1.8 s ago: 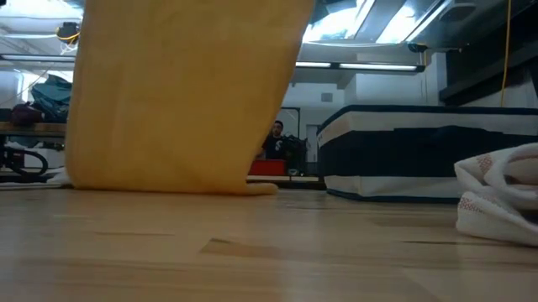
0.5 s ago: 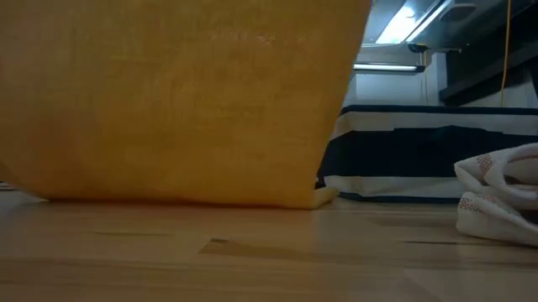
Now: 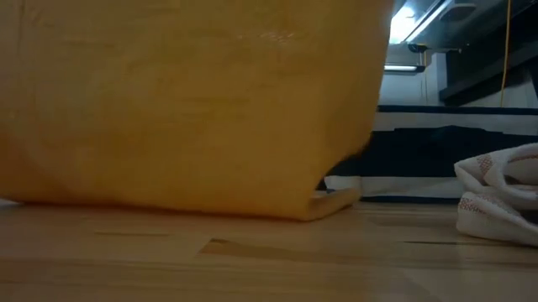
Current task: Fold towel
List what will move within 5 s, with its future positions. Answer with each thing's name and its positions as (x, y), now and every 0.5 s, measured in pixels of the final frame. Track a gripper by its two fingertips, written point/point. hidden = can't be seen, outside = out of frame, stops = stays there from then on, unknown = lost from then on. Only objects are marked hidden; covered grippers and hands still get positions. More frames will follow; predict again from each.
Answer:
yellow towel: (187, 102) (200, 113) (195, 116) (201, 122) (206, 126) (206, 119) (208, 117) (242, 111) (249, 117) (235, 142) (235, 146)
right gripper: outside outside outside outside (339, 15)/(346, 15) (372, 37)/(380, 37) (407, 62)/(416, 62) outside outside outside (439, 104)/(449, 104)

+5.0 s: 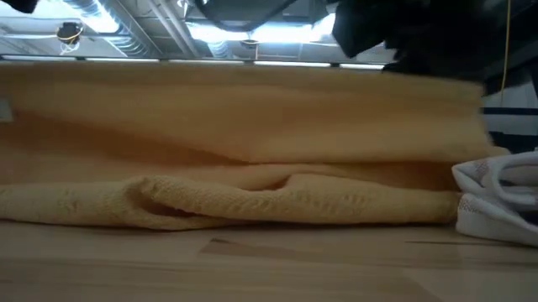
yellow towel: (235, 146) (246, 128) (251, 124) (248, 141) (244, 163) (247, 171) stops
left gripper: outside outside outside outside outside outside (19, 166)/(30, 166) (21, 148)/(39, 147) (24, 126)/(50, 124) (19, 139)/(44, 138) (15, 153)/(38, 152)
right gripper: (439, 104)/(449, 104) outside outside (479, 122)/(489, 122) (446, 146)/(456, 146) (431, 152)/(441, 152) (423, 151)/(433, 151) stops

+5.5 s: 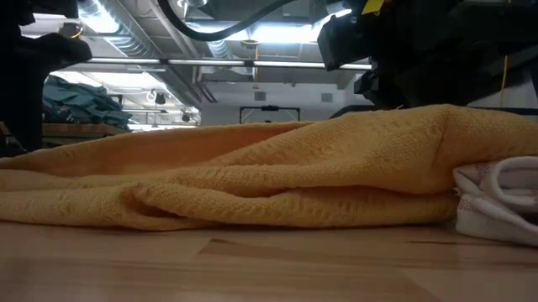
yellow towel: (250, 174) (250, 174) (250, 174) (253, 178) (248, 178) (241, 177) (235, 178) stops
left gripper: (10, 166)/(32, 166) (28, 168)/(43, 172) (79, 164)/(92, 169) (122, 166)/(130, 168) (118, 169)/(124, 171) (107, 171)/(113, 172) (101, 169)/(107, 171) stops
right gripper: (419, 151)/(430, 151) (419, 151)/(430, 151) (419, 151)/(430, 151) (417, 152)/(428, 152) (416, 154)/(426, 154) (409, 154)/(419, 154) (392, 154)/(402, 154) (388, 155)/(399, 155) (375, 152)/(393, 153) (365, 151)/(385, 153) (358, 150)/(380, 152)

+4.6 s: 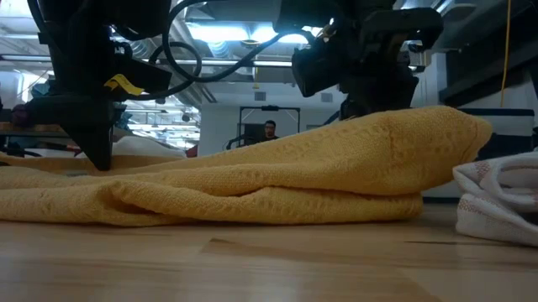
yellow towel: (235, 178) (235, 178) (236, 179) (235, 181) (226, 183) (214, 183) (209, 184) (211, 186) (214, 187) (212, 187) (207, 189)
left gripper: (101, 169)/(107, 171) (101, 169)/(107, 171) (101, 170)/(107, 172) (102, 170)/(108, 172) (101, 168)/(107, 170) (98, 163)/(104, 164) (95, 153)/(104, 157) (67, 164)/(85, 170) (26, 194)/(46, 195) (2, 206)/(20, 206) (8, 195)/(26, 195)
right gripper: (363, 151)/(383, 153) (357, 150)/(379, 152) (360, 157)/(382, 159) (368, 163)/(381, 165) (364, 165)/(372, 165) (349, 166)/(357, 166) (342, 166)/(351, 166) (328, 159)/(344, 163) (317, 161)/(334, 169) (322, 179)/(342, 185) (322, 184)/(342, 188)

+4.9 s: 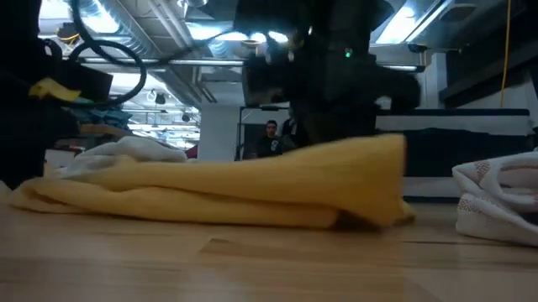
yellow towel: (210, 186) (195, 200) (179, 214) (164, 228) (164, 228) (173, 228) (185, 227) stops
left gripper: (7, 200)/(24, 200) (13, 175)/(35, 178) (20, 150)/(47, 156) (27, 126)/(59, 134) outside outside (0, 191)/(15, 191) (0, 191)/(14, 191) (0, 191)/(12, 191) stops
right gripper: (326, 189)/(345, 193) (307, 167)/(332, 169) (288, 146)/(320, 144) (269, 124)/(308, 120) (295, 122)/(367, 133) (270, 145)/(344, 156) (259, 165)/(335, 176) (288, 173)/(352, 186) (264, 154)/(310, 166) (262, 147)/(320, 164) (260, 140)/(330, 162)

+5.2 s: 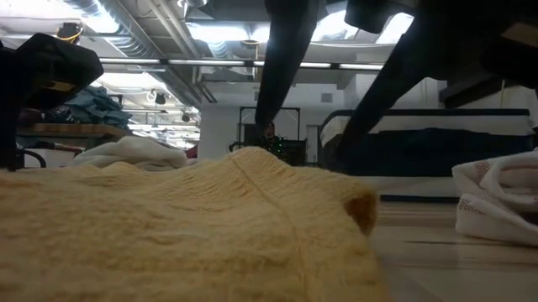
yellow towel: (183, 231) (183, 231) (183, 231) (183, 232) (172, 232) (158, 193) (147, 161) (145, 160) (144, 160) (134, 157) (142, 165)
left gripper: (0, 191)/(8, 191) (0, 191)/(8, 191) (0, 191)/(8, 191) (0, 195)/(8, 195) (0, 206)/(13, 206) (12, 138)/(29, 138) (21, 84)/(42, 84) outside outside outside outside
right gripper: (260, 137)/(335, 161) (298, 141)/(385, 171) (284, 163)/(383, 200) (271, 206)/(361, 250) (296, 248)/(348, 258) (271, 193)/(303, 200) (245, 144)/(262, 148) (219, 120)/(233, 123) (194, 95)/(205, 99) (182, 95)/(192, 97) (186, 131)/(196, 133)

